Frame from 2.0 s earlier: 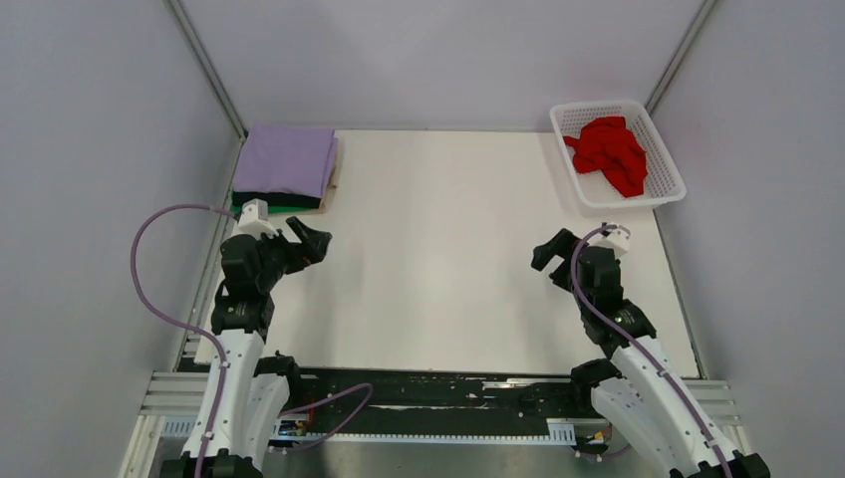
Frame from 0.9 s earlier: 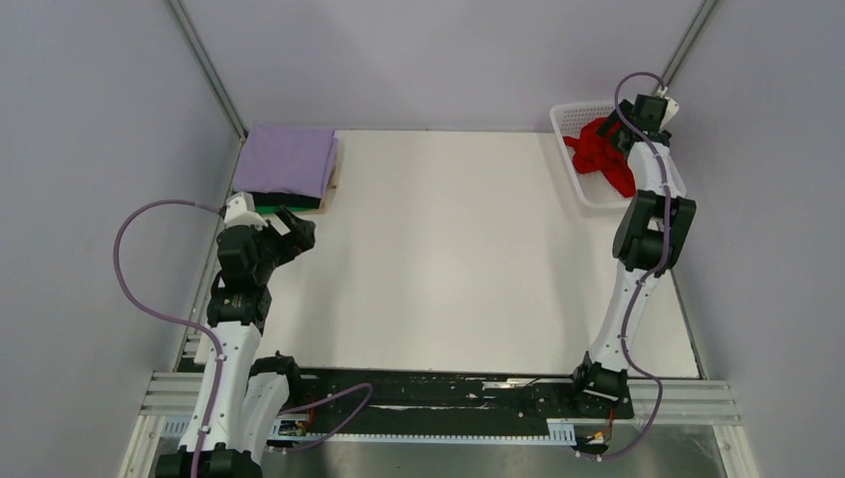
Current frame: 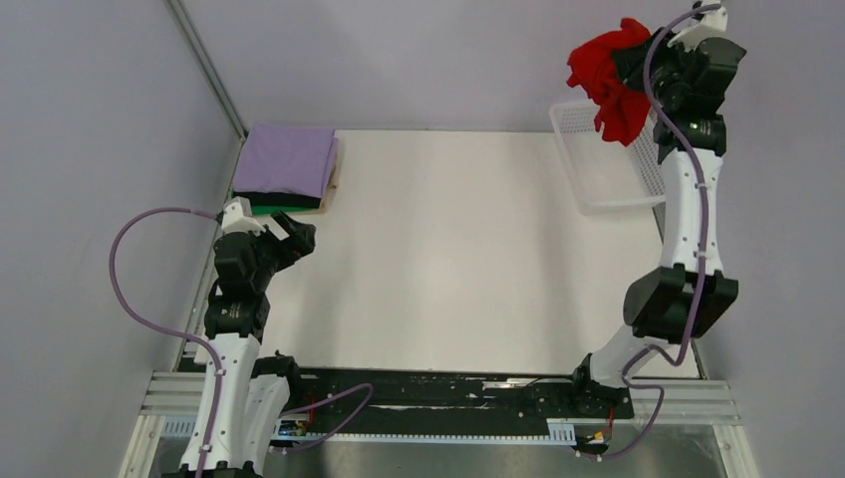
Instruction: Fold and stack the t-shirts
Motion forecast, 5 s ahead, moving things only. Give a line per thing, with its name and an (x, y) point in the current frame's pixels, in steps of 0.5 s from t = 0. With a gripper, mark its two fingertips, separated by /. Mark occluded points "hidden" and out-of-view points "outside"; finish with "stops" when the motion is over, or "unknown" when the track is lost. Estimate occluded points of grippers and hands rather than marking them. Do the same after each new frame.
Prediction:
red t-shirt: (613, 79) (434, 155) (444, 230) (448, 256) (448, 256) (447, 257) (446, 259) (448, 260) (454, 249) (450, 213) (462, 253)
robot's left gripper: (281, 241)/(311, 226) (287, 246)/(315, 228) (302, 252)/(328, 233) (351, 282)/(381, 272) (379, 291)/(408, 289) (389, 289)/(391, 289) (380, 296)/(380, 296) (376, 294)/(376, 294) (358, 225)/(358, 225) (264, 169)/(264, 169) (310, 199)/(310, 199)
robot's right gripper: (616, 55)/(621, 56) (465, 130)/(468, 128) (502, 227)/(536, 234) (510, 251)/(543, 264) (509, 256)/(541, 269) (511, 260)/(544, 273) (496, 263)/(519, 270) (494, 265)/(495, 265) (530, 196)/(531, 196) (605, 142)/(606, 142) (562, 164)/(563, 164)

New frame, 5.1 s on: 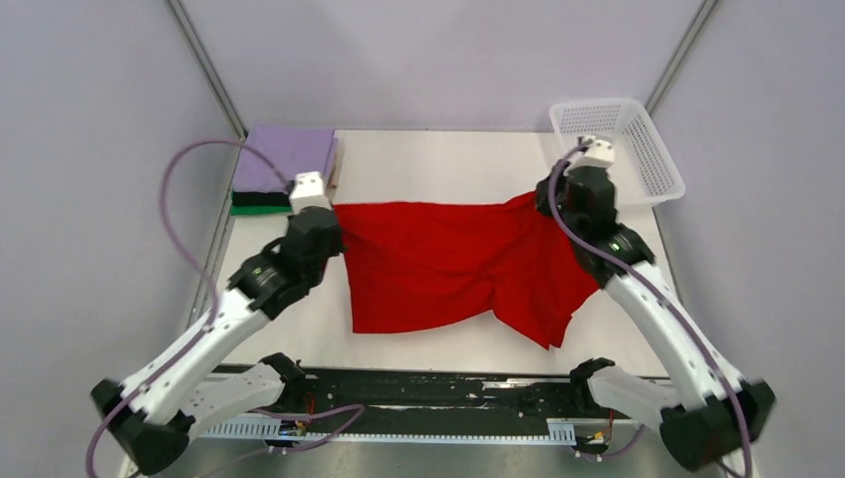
red t-shirt: (465, 264) (462, 282) (462, 283) (462, 283) (462, 283) (462, 283) (462, 283) (462, 283) (460, 284) (447, 286) (437, 287)
robot's left gripper: (329, 223)/(335, 222) (305, 251)/(343, 238) (320, 268)/(351, 252) (333, 269)/(354, 260) (340, 258)/(353, 252) (344, 257)/(356, 253) (345, 257)/(354, 255) (354, 255)/(354, 255) (345, 259)/(345, 259) (332, 244)/(332, 244) (309, 248)/(309, 248)
robot's right gripper: (542, 184)/(547, 185) (538, 199)/(576, 217) (558, 241)/(590, 265) (553, 249)/(587, 272) (557, 248)/(591, 272) (563, 248)/(596, 273) (565, 249)/(597, 274) (568, 248)/(600, 274) (560, 254)/(594, 279) (547, 279)/(579, 306) (516, 310)/(545, 329)

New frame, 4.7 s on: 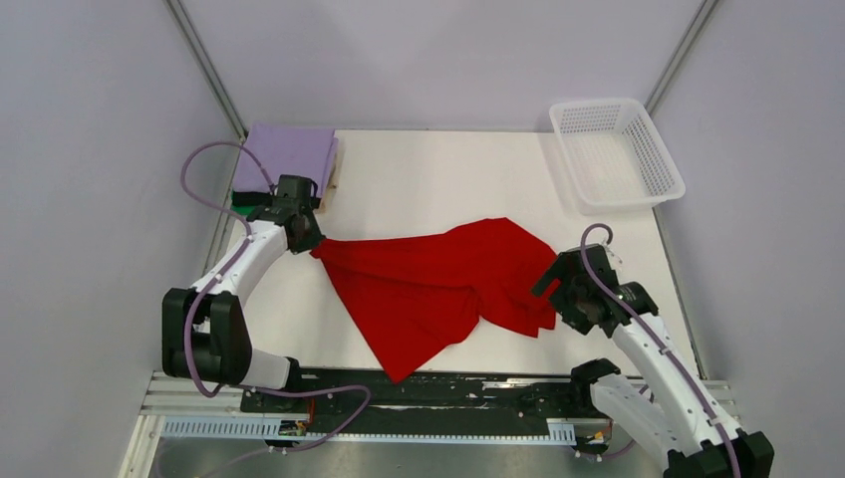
red t-shirt: (440, 287) (436, 287) (434, 287) (433, 286) (434, 279) (443, 274) (456, 272) (469, 271) (461, 279) (450, 285) (449, 281)
robot's left gripper: (315, 245)/(315, 245) (310, 248)/(310, 248) (312, 248)/(312, 248) (313, 247)/(313, 247) (318, 232)/(318, 232) (308, 180)/(308, 180) (235, 136)/(235, 136) (215, 148)/(215, 148) (307, 189)/(307, 189) (319, 184)/(347, 169) (342, 199)/(373, 187)
robot's right gripper: (534, 292)/(564, 317) (516, 315)/(541, 331) (513, 319)/(531, 330) (517, 323)/(519, 324) (540, 253)/(541, 254) (596, 166)/(597, 167) (687, 116)/(688, 116) (730, 126)/(732, 126) (577, 129)/(578, 130) (515, 147)/(543, 154) (522, 196)/(557, 210)

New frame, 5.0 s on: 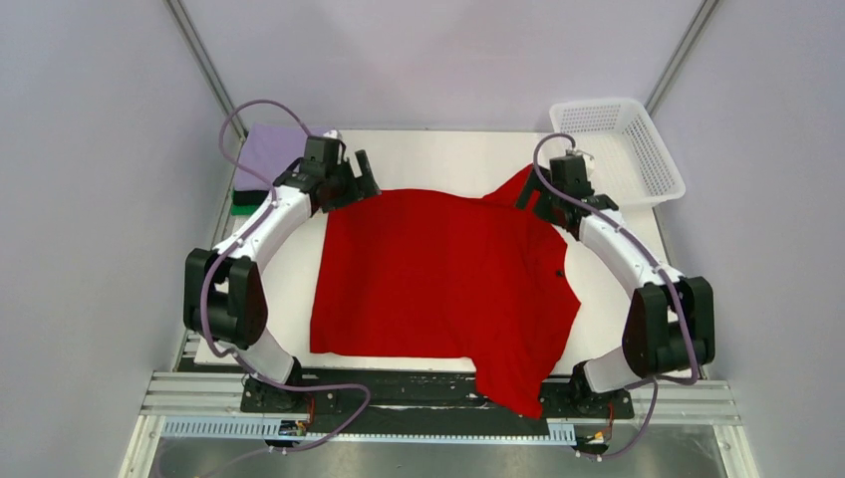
red t-shirt: (449, 281) (449, 281) (449, 282) (449, 283) (449, 283) (449, 283) (449, 281) (450, 280) (450, 280) (450, 280) (456, 253)
robot's left gripper: (346, 203)/(377, 191) (350, 261)/(381, 251) (344, 260)/(375, 249) (348, 248)/(378, 237) (352, 252)/(382, 243) (352, 255)/(382, 246) (353, 254)/(383, 245) (350, 253)/(380, 244) (340, 238)/(372, 230) (351, 234)/(382, 225) (351, 209)/(381, 200)
robot's right gripper: (522, 202)/(557, 217) (523, 247)/(555, 265) (547, 251)/(576, 276) (522, 198)/(552, 219) (498, 187)/(524, 208) (490, 185)/(516, 205) (471, 159)/(495, 177) (464, 145)/(489, 161) (495, 202)/(529, 214) (501, 217)/(534, 228) (507, 181)/(537, 195)

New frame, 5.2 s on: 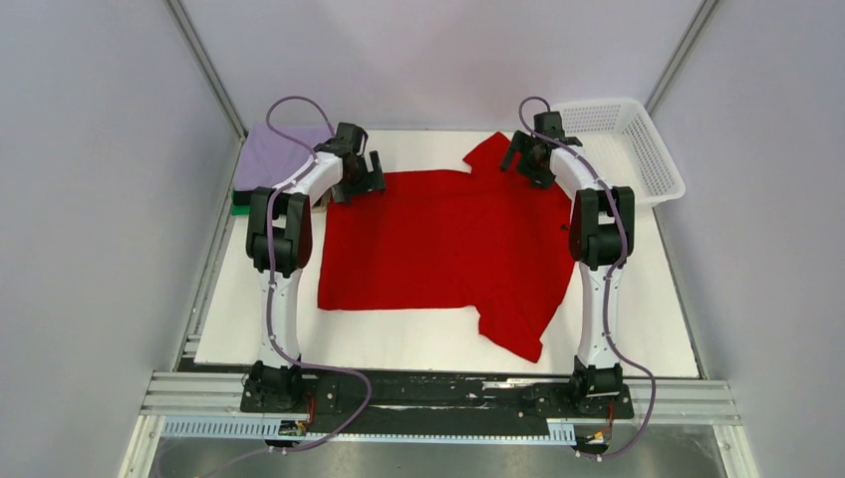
robot's left gripper: (351, 202)/(380, 193) (353, 216)/(384, 208) (323, 266)/(358, 255) (308, 317)/(332, 302) (314, 307)/(327, 297) (328, 294)/(328, 293) (325, 297)/(325, 297) (317, 311)/(317, 311) stops
robot's right gripper: (506, 171)/(535, 186) (500, 186)/(532, 197) (513, 200)/(548, 214) (525, 231)/(559, 250) (525, 231)/(559, 250) (528, 231)/(562, 249) (530, 244)/(565, 262) (509, 299)/(547, 311) (512, 335)/(538, 344) (515, 348)/(537, 356) (514, 360)/(514, 360)

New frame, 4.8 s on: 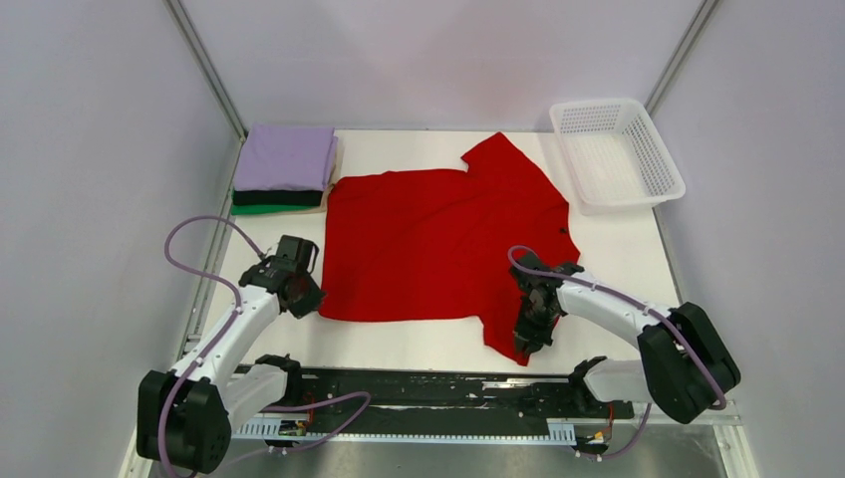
robot's left gripper: (317, 306)/(317, 306) (311, 312)/(311, 312) (316, 306)/(316, 306) (323, 281)/(323, 281) (317, 264)/(317, 264) (314, 257)/(314, 257) (292, 240)/(319, 215) (328, 260)/(354, 240) (331, 265)/(357, 246) stops
robot's right gripper: (517, 352)/(520, 354) (515, 382)/(516, 382) (507, 349)/(508, 349) (506, 302)/(507, 302) (512, 272)/(513, 272) (515, 248)/(516, 249) (504, 203)/(531, 219) (477, 248)/(507, 261) (470, 248)/(501, 261) (462, 205)/(490, 222) (471, 192)/(499, 209)

